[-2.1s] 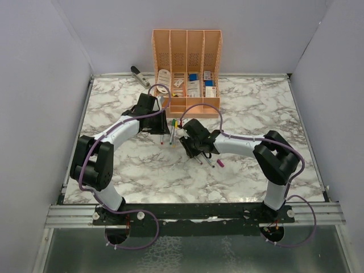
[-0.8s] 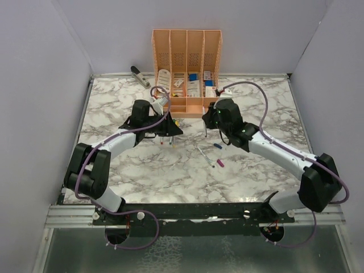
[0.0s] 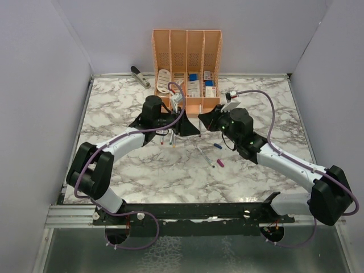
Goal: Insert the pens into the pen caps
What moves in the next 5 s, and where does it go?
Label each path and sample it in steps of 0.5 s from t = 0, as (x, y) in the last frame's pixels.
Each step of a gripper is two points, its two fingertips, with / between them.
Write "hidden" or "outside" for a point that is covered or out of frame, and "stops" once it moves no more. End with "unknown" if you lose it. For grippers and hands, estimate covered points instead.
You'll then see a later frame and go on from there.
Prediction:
white pen with magenta end: (200, 121) (197, 120) (197, 120) (195, 123) (188, 130) (189, 130) (189, 130) (189, 130) (190, 130) (192, 132) (200, 135)
magenta pen cap: (220, 163) (220, 163) (220, 163) (220, 163) (220, 163) (220, 163) (220, 163) (220, 163) (219, 164) hidden (212, 107)
robot's left gripper: (197, 129)/(200, 131) (199, 129)/(202, 131) (201, 129)/(201, 129) (198, 131)/(199, 131) (190, 138)/(191, 138) (191, 139)/(192, 139) (192, 139)/(193, 139) (192, 139)/(193, 139) (193, 139)/(193, 139) (193, 139)/(194, 140) (202, 144)/(203, 145)
robot's right gripper: (200, 115)/(201, 115) (197, 115)/(198, 115) (196, 116)/(197, 116) (203, 116)/(208, 115) (217, 140)/(223, 140) (217, 158)/(223, 157) (217, 162)/(224, 161) (218, 162)/(223, 161) (219, 160)/(220, 160) (218, 124)/(219, 124) (212, 105)/(213, 105)

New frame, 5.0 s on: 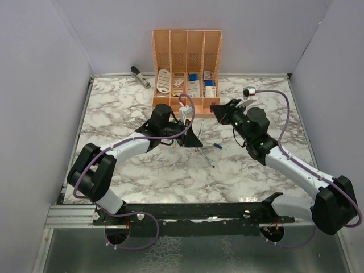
white pen with magenta end: (200, 135) (202, 133) (203, 131) (203, 131) (203, 131) (204, 130) (204, 130) (204, 130) (203, 129) (202, 129) (200, 127)
magenta pen cap: (212, 107) (208, 106) (207, 109) (207, 110) (208, 110) (208, 110) (208, 110) (208, 110) (206, 114) (205, 114) (202, 114)
robot's left gripper: (202, 144)/(203, 145) (205, 143)/(206, 143) (206, 141)/(206, 142) (206, 141)/(206, 142) (206, 141)/(206, 142) (207, 140)/(207, 140) (206, 140)/(206, 140) (206, 139)/(206, 139) (206, 138)/(206, 138) (205, 139)/(205, 139) (203, 134)/(204, 134)
robot's right gripper: (213, 105)/(213, 105) (208, 105)/(208, 105) (207, 108)/(208, 108) (207, 108)/(208, 108) (207, 108)/(208, 108) (208, 109)/(208, 108) (208, 109)/(209, 108) (207, 109)/(208, 109) (206, 113)/(206, 113) (204, 116)/(205, 116) (202, 114)/(203, 114)

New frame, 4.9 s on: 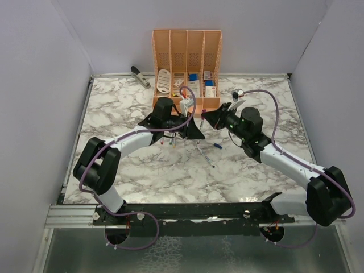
white pen with magenta end: (201, 127) (196, 126) (189, 123) (181, 123) (188, 133) (192, 136) stops
magenta pen cap: (203, 114) (197, 112) (190, 110) (182, 111) (188, 122) (192, 126) stops
white pen with blue end: (206, 156) (206, 156) (206, 156) (206, 156) (206, 156) (206, 156) (206, 156) (206, 156) (207, 154) (210, 144) (214, 134)
robot's left gripper: (203, 135)/(204, 135) (199, 130)/(199, 130) (191, 129)/(192, 129) (184, 130)/(184, 130) (184, 140)/(187, 140) (183, 140)/(186, 140) (182, 138)/(186, 138) (179, 136)/(184, 136) (178, 134)/(182, 134) (176, 135)/(181, 135) (179, 132)/(184, 132)
robot's right gripper: (203, 115)/(203, 114) (196, 112)/(197, 112) (190, 116)/(193, 116) (196, 109)/(203, 107) (203, 117)/(210, 116) (205, 125)/(212, 124) (204, 147)/(209, 146) (203, 155)/(208, 152) (202, 155)/(207, 153) (200, 152)/(201, 152) (203, 142)/(204, 142)

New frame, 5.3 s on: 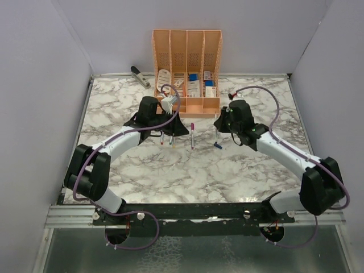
white pen with blue end: (216, 128) (209, 125) (206, 124) (205, 124) (204, 124) (204, 124) (205, 123) (202, 128) (195, 134) stops
robot's left gripper: (186, 131)/(189, 132) (201, 130)/(204, 132) (204, 130)/(206, 132) (206, 128)/(208, 130) (208, 127)/(208, 128) (207, 127)/(209, 129) (208, 127)/(209, 128) (205, 132)/(206, 133) (195, 140)/(196, 140) stops
robot's right gripper: (215, 124)/(215, 124) (209, 120)/(210, 119) (206, 119)/(206, 119) (204, 119)/(205, 119) (204, 120)/(204, 120) (204, 119)/(205, 119) (205, 118)/(206, 118) (210, 117)/(213, 116) (216, 122)/(223, 121) (216, 144)/(225, 141) (213, 147)/(225, 142)

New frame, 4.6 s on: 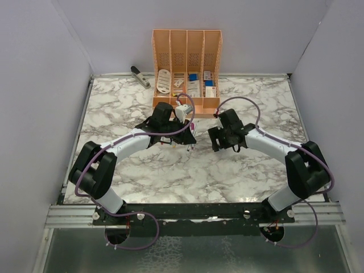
blue pen cap: (218, 146) hidden hidden (218, 146) (218, 146) (218, 146) (218, 146) (218, 147) (217, 147) (218, 146) (217, 127)
robot's right gripper: (214, 147)/(227, 143) (213, 146)/(224, 142) (215, 148)/(223, 144) (214, 145)/(219, 143) (214, 145)/(218, 143) (213, 146)/(218, 144) (213, 146)/(218, 145) (214, 148)/(218, 146) (215, 148)/(218, 147) (217, 146)/(218, 146) (216, 126)/(217, 126)

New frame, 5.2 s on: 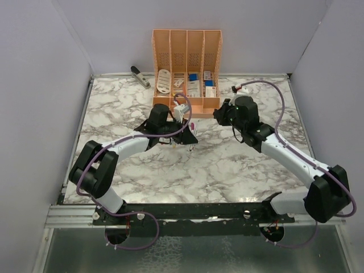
white pen with blue end: (194, 136) (203, 135) (206, 134) (207, 134) (208, 133) (208, 131) (209, 129) (208, 128) (204, 126) (202, 129) (194, 127)
blue pen cap: (216, 113) (214, 115) (214, 113) (214, 114) (213, 114) (213, 115) (212, 116) (211, 114) (205, 112) (203, 116) (195, 114)
robot's left gripper: (197, 140)/(198, 141) (205, 140)/(206, 141) (208, 140)/(209, 141) (209, 141)/(209, 141) (210, 139)/(211, 140) (211, 138)/(211, 138) (213, 134)/(214, 134) (211, 131)/(212, 132) (207, 129)/(208, 129) (204, 135)/(205, 135) (197, 131)/(198, 131)
robot's right gripper: (215, 113)/(216, 113) (214, 114)/(215, 114) (215, 112)/(215, 112) (214, 112)/(214, 112) (214, 113)/(214, 113) (212, 114)/(213, 114) (212, 115)/(212, 115) (210, 115)/(211, 114) (204, 114)/(205, 113) (203, 119)/(204, 119) (201, 125)/(204, 124)

